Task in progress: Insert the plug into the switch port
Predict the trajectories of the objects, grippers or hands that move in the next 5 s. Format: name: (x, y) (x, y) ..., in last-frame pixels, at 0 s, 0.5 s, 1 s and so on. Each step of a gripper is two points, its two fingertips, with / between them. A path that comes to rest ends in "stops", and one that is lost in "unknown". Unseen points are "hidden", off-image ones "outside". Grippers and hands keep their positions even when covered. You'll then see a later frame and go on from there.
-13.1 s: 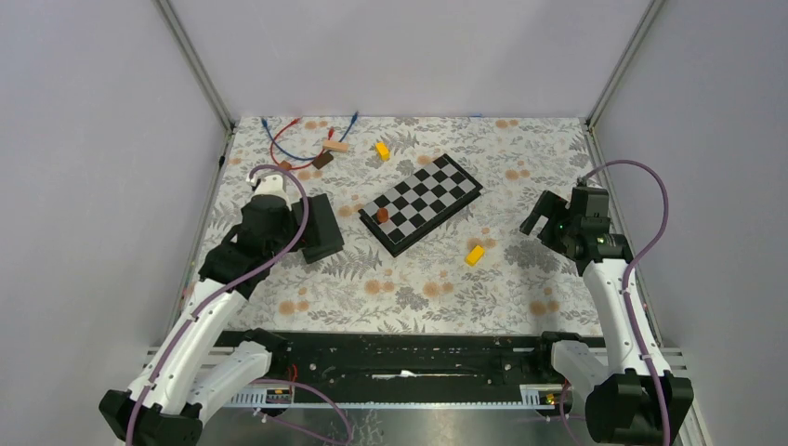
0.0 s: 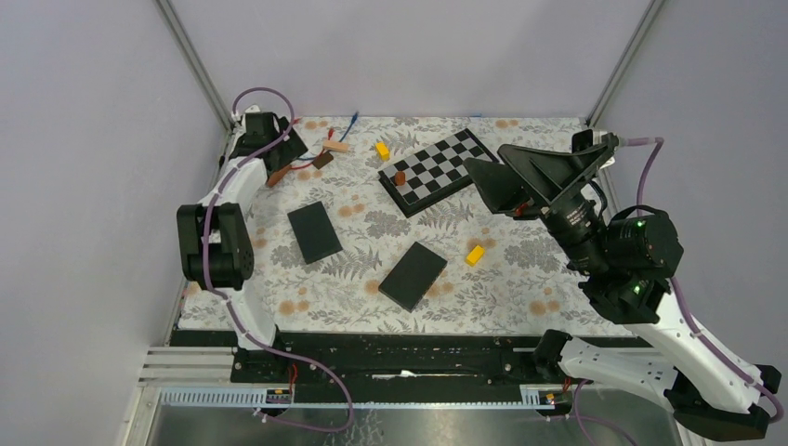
blue network cable: (314, 144) (314, 148) (314, 152) (315, 156) (315, 160) (315, 164) (316, 168) (332, 196) (330, 186) (314, 155) (363, 196)
red network cable: (299, 152) (301, 155) (302, 158) (304, 161) (305, 165) (306, 168) (308, 172) (314, 203) stops
reddish brown block: (278, 176) (278, 178) (277, 179) (277, 181) (277, 183) (276, 184) (276, 187) (283, 207) (276, 205) (275, 203) hidden
dark brown block: (323, 160) (324, 163) (325, 166) (327, 169) (328, 172) (330, 175) (332, 178) (358, 197) stops
light wooden block: (335, 145) (336, 147) (337, 150) (339, 152) (340, 154) (341, 156) (343, 158) (363, 167) (371, 168) stops
robot's left gripper: (274, 167)/(300, 148) (273, 157)/(297, 140) (275, 151)/(297, 135) (277, 156)/(293, 143) (278, 150)/(286, 144) (282, 153)/(284, 152) (283, 179)/(283, 179) (304, 208)/(304, 208) (297, 180)/(297, 180) (280, 142)/(280, 142) (331, 171)/(331, 171)
robot's right gripper: (493, 144)/(463, 157) (468, 137)/(453, 149) (453, 134)/(442, 148) (470, 209)/(475, 222) (486, 240)/(494, 256) (495, 242)/(502, 257) (497, 245)/(505, 259) (495, 246)/(504, 259) (498, 250)/(508, 262) (497, 252)/(510, 264) (502, 248)/(523, 252)

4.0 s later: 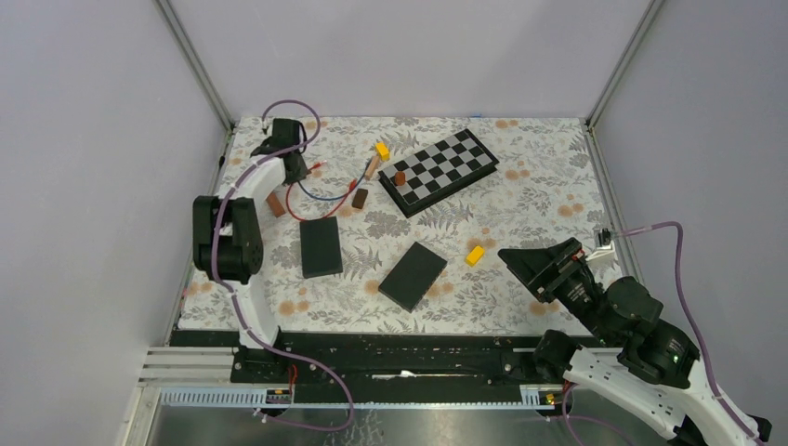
blue network cable: (330, 185) (313, 153) (366, 199) (414, 260) (444, 280) (450, 292) (454, 273) (461, 265) (482, 281) (497, 292) (485, 292)
robot's left gripper: (297, 178)/(297, 178) (279, 141)/(279, 141) (336, 176)/(336, 176) (392, 232)/(392, 232) (424, 254)/(424, 254) (434, 263)/(434, 263) (417, 257)/(431, 260) (347, 243)/(375, 242) (336, 214)/(362, 228) (373, 212)/(403, 245) (397, 224)/(425, 259)
robot's right gripper: (498, 250)/(508, 263) (497, 253)/(510, 264) (502, 248)/(523, 251) (481, 242)/(504, 247) (447, 229)/(467, 242) (440, 229)/(450, 238) (440, 220)/(440, 220) (435, 237)/(435, 237) (460, 263)/(460, 263) (454, 262)/(454, 262) (445, 270)/(445, 270)

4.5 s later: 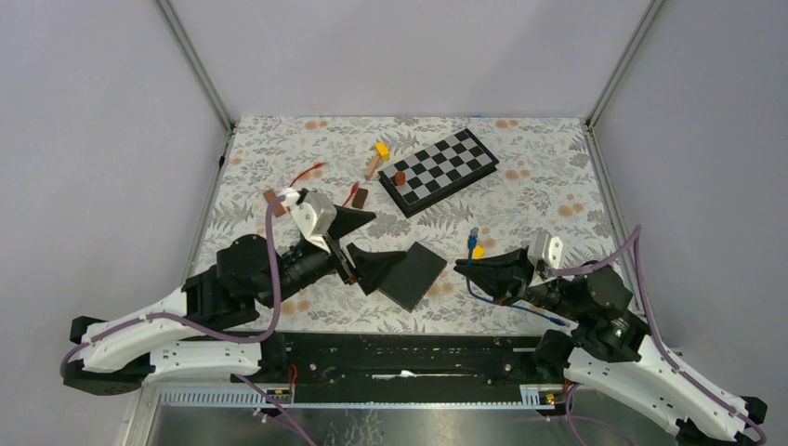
blue network cable: (496, 292) (484, 292) (476, 294) (476, 301) stops
black network switch: (321, 246) (321, 246) (321, 246) (324, 248) (333, 255) (340, 263) (342, 277) (343, 286) (343, 289) (344, 292) (352, 278)
robot's left gripper: (378, 215)/(406, 250) (391, 220)/(422, 251) (287, 232)/(318, 215) (279, 249)/(304, 228) (304, 227)/(328, 209) (343, 231)/(370, 224) (374, 241)/(398, 240) (350, 265)/(379, 263) (310, 295)/(335, 269) (312, 314)/(336, 288) (314, 268)/(332, 242)

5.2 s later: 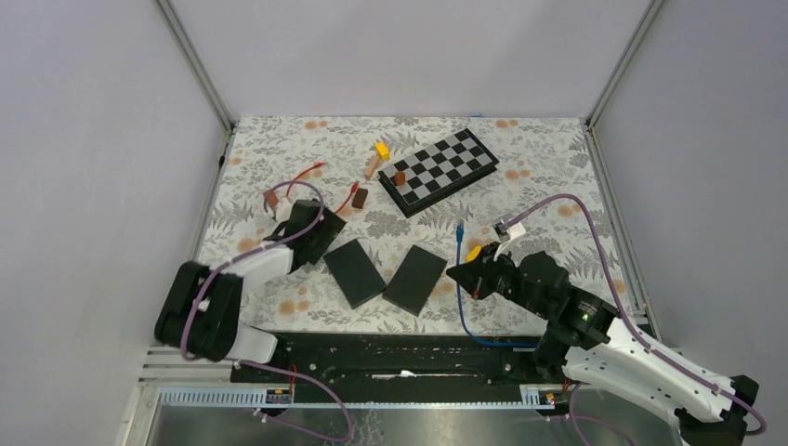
blue network cable: (472, 306) (476, 306) (477, 306) (477, 306) (477, 306) (476, 307) (474, 307) (473, 307) (475, 308) (467, 297) (454, 279)
black network switch: (355, 274) (357, 275) (362, 278) (357, 277) (343, 272) (335, 270) (335, 270) (338, 261) (340, 253) stops
robot's left gripper: (324, 248)/(343, 223) (354, 235)/(383, 219) (383, 272)/(414, 260) (381, 279)/(412, 266) (348, 297)/(379, 282) (325, 317)/(352, 294) (315, 302)/(339, 277) (317, 278)/(340, 253) (316, 244)/(341, 223) (326, 228)/(354, 218) (349, 199)/(364, 227)
robot's right gripper: (448, 270)/(448, 270) (454, 271)/(454, 271) (455, 272)/(455, 272) (457, 272)/(457, 272) (455, 274)/(455, 274) (451, 274)/(451, 274) (449, 273)/(449, 273) (450, 275)/(450, 275) (453, 278)/(453, 278) (445, 281)/(445, 281) (413, 263)/(413, 263)

